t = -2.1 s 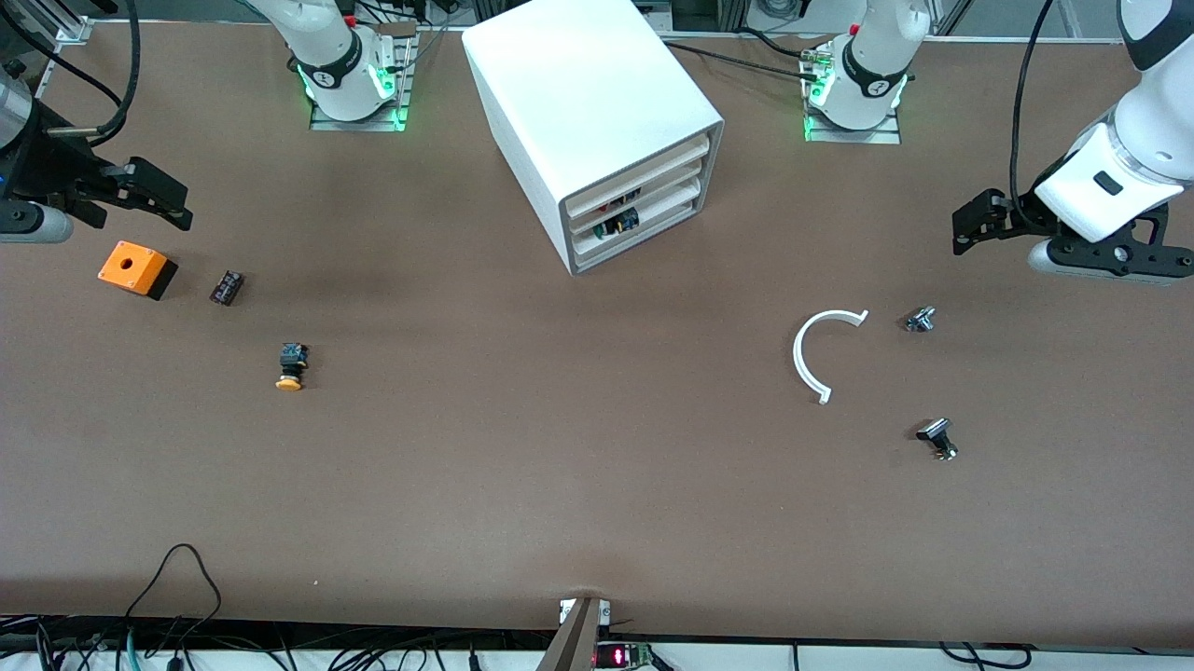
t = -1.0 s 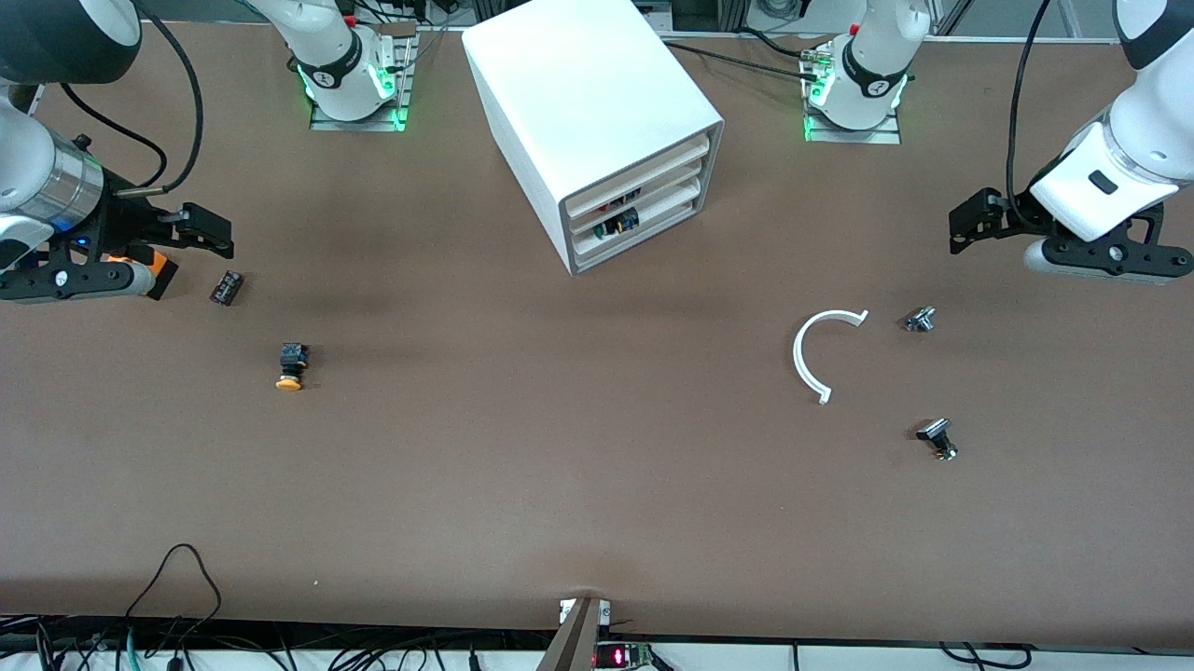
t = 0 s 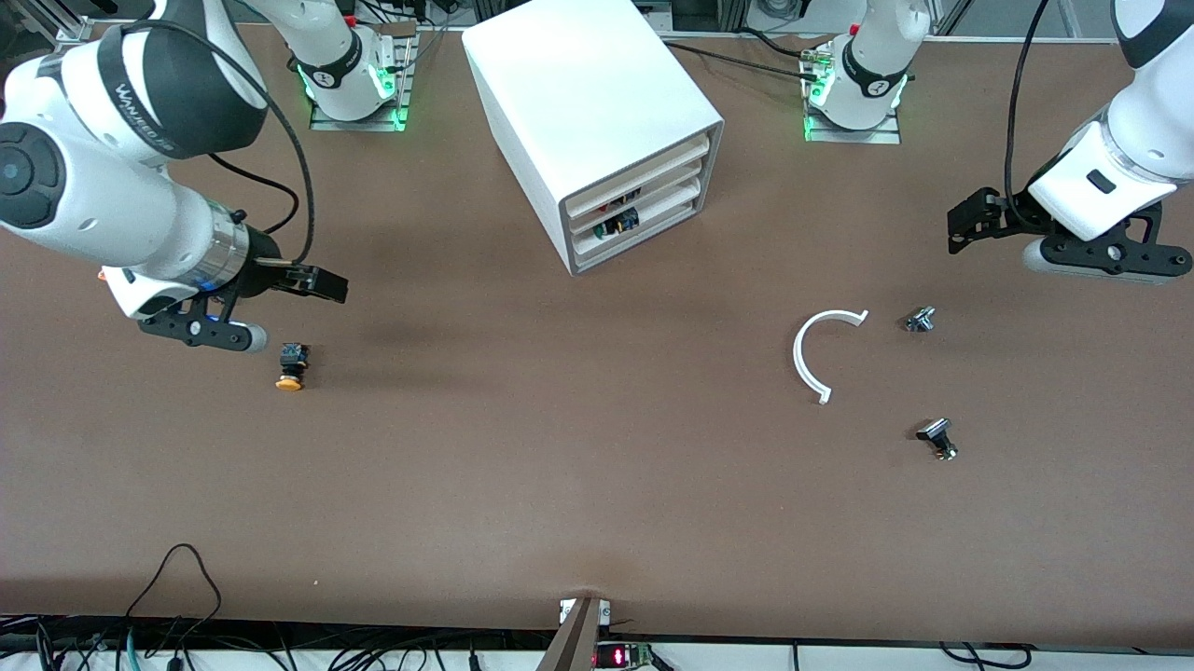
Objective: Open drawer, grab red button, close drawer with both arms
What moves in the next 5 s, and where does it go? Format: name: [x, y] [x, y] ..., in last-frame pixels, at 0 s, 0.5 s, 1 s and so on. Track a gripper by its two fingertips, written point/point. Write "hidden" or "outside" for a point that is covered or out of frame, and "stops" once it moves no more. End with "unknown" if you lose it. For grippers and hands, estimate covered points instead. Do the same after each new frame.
robot's left gripper: [951, 248]/[1027, 256] [951, 248]/[1026, 256] [937, 241]/[1012, 250] [796, 198]/[853, 221] [725, 205]/[767, 235] [702, 233]/[727, 263] [687, 215]/[703, 243] [677, 202]/[687, 228] [657, 182]/[666, 208] [652, 176]/[658, 190] [653, 182]/[653, 186]
robot's right gripper: [278, 283]/[339, 296] [304, 291]/[364, 305] [353, 294]/[409, 313] [372, 290]/[428, 313] [383, 287]/[435, 315] [403, 289]/[453, 322] [431, 298]/[476, 337] [467, 307]/[509, 349] [477, 308]/[517, 352] stops

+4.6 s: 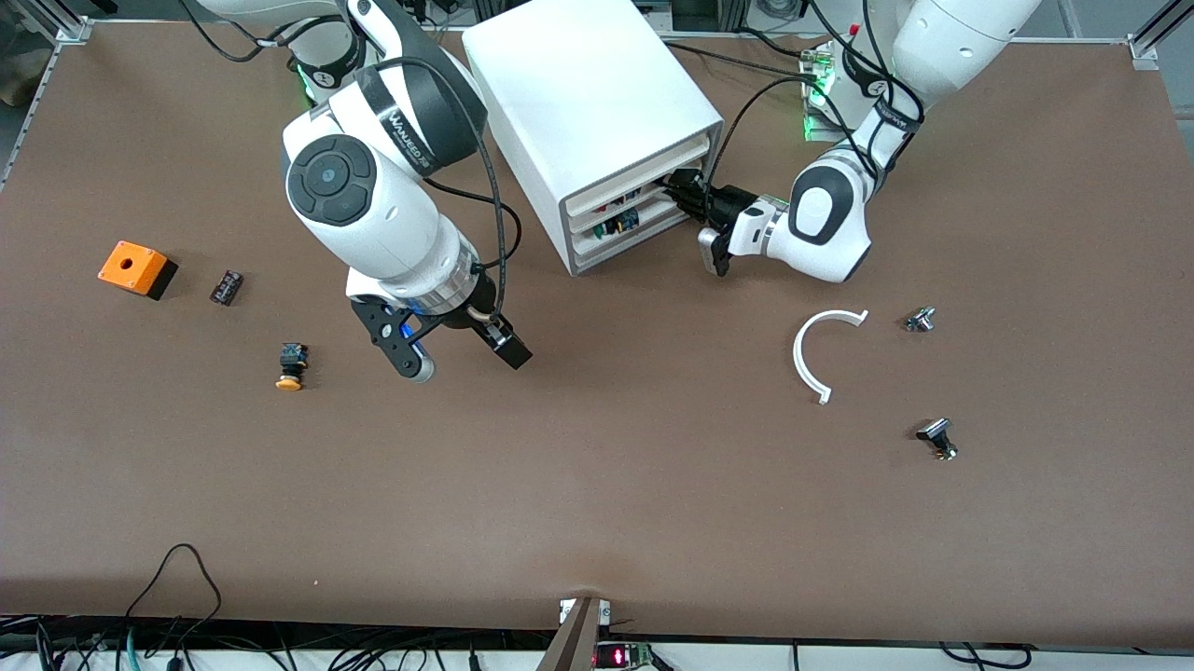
white drawer: [616, 158] [623, 173] [633, 193] [644, 213] [649, 222] stops
red push button: [618, 199] [626, 214] [636, 234] [646, 254] [651, 261] [651, 260] [654, 255] [648, 253] [583, 282] [443, 359] [372, 378]
robot's left gripper: [651, 176]/[655, 186] [654, 187]/[655, 190] [670, 225]/[671, 228] [684, 253]/[687, 260] [699, 268]/[711, 291] [742, 275]/[765, 290] [771, 283]/[808, 291] [795, 282]/[841, 289] [804, 284]/[853, 288] [799, 283]/[849, 286] [769, 298]/[822, 297]
robot's right gripper: [482, 310]/[520, 356] [487, 308]/[523, 355] [524, 295]/[559, 343] [596, 264]/[636, 305] [634, 252]/[673, 289] [643, 239]/[681, 273] [647, 245]/[672, 267] [647, 248]/[664, 264] [590, 277]/[610, 292] [438, 343]/[465, 346] [353, 378]/[377, 374]

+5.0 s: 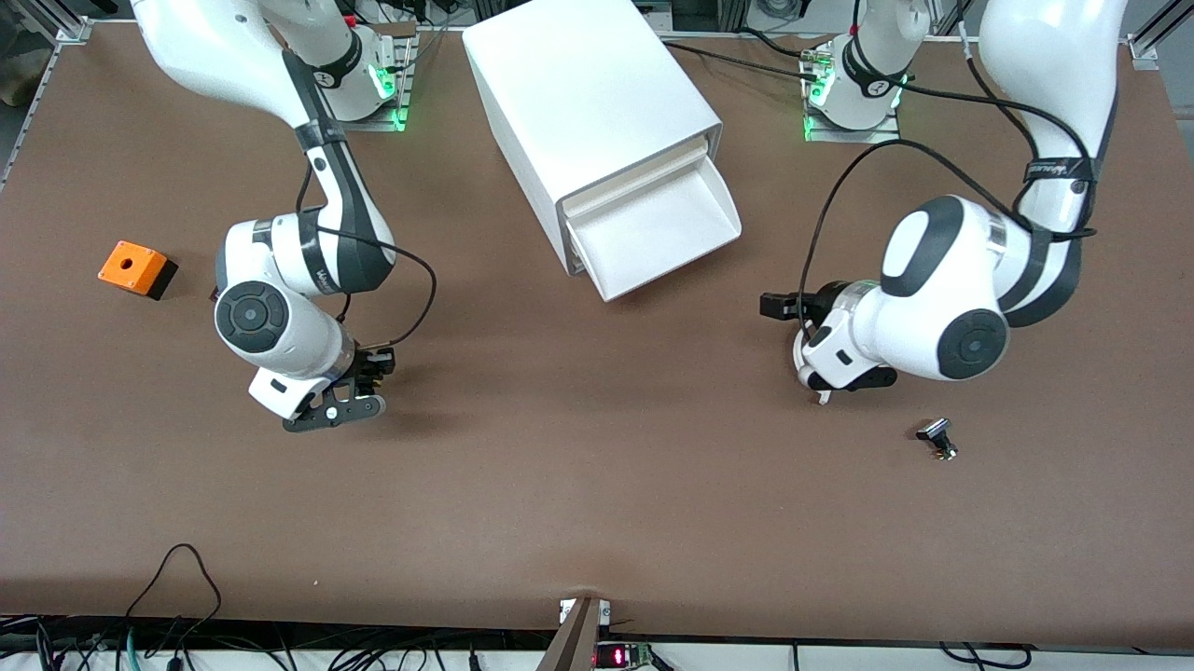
white drawer: [649, 222] [649, 222] [649, 222] [649, 222] [634, 194] [623, 172] [616, 158] stops
robot's left gripper: [767, 299]/[820, 297] [737, 313]/[790, 304] [696, 306]/[745, 289] [662, 284]/[707, 260] [643, 268]/[688, 244] [620, 241]/[665, 218] [612, 232]/[658, 209] [611, 231]/[656, 208] [607, 226]/[652, 204] [626, 264]/[672, 238] [680, 299]/[731, 272]
robot's right gripper: [351, 379]/[375, 375] [350, 364]/[371, 361] [332, 366]/[367, 363] [281, 385]/[334, 380] [220, 355]/[280, 348] [153, 298]/[221, 295] [128, 232]/[202, 231] [123, 213]/[196, 218] [110, 205]/[185, 211] stops

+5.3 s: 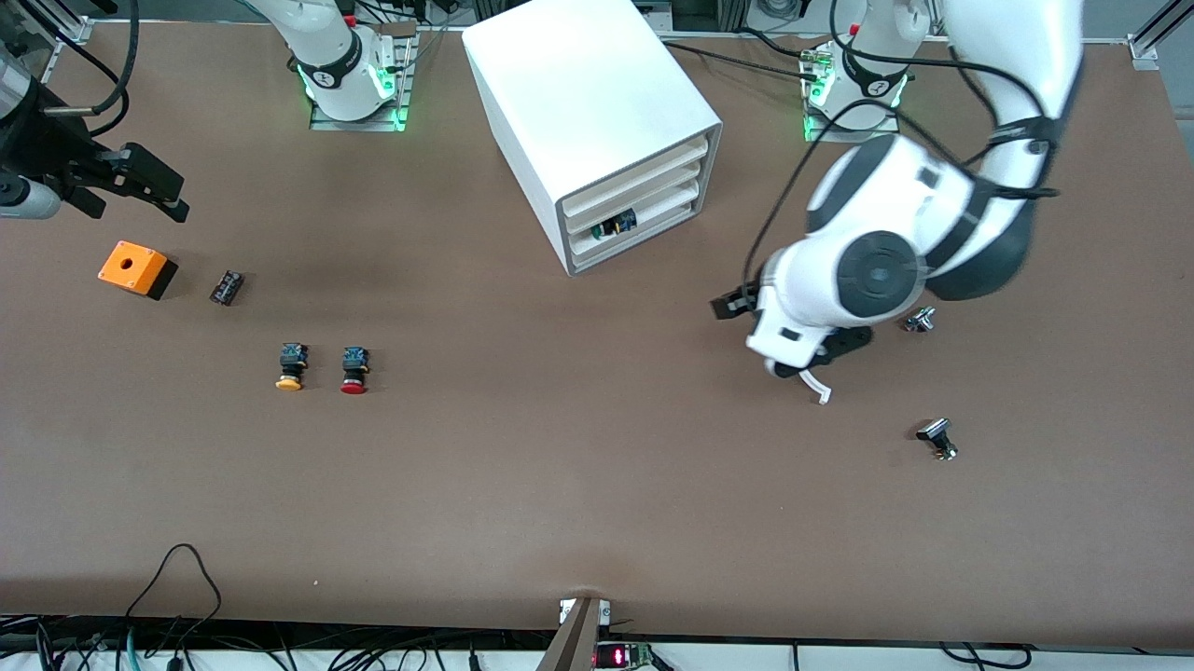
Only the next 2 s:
robot's left gripper: [726, 301]/[783, 278] [824, 296]/[890, 286] [903, 281]/[980, 287] [983, 262]/[1060, 266] [965, 231]/[1044, 237]

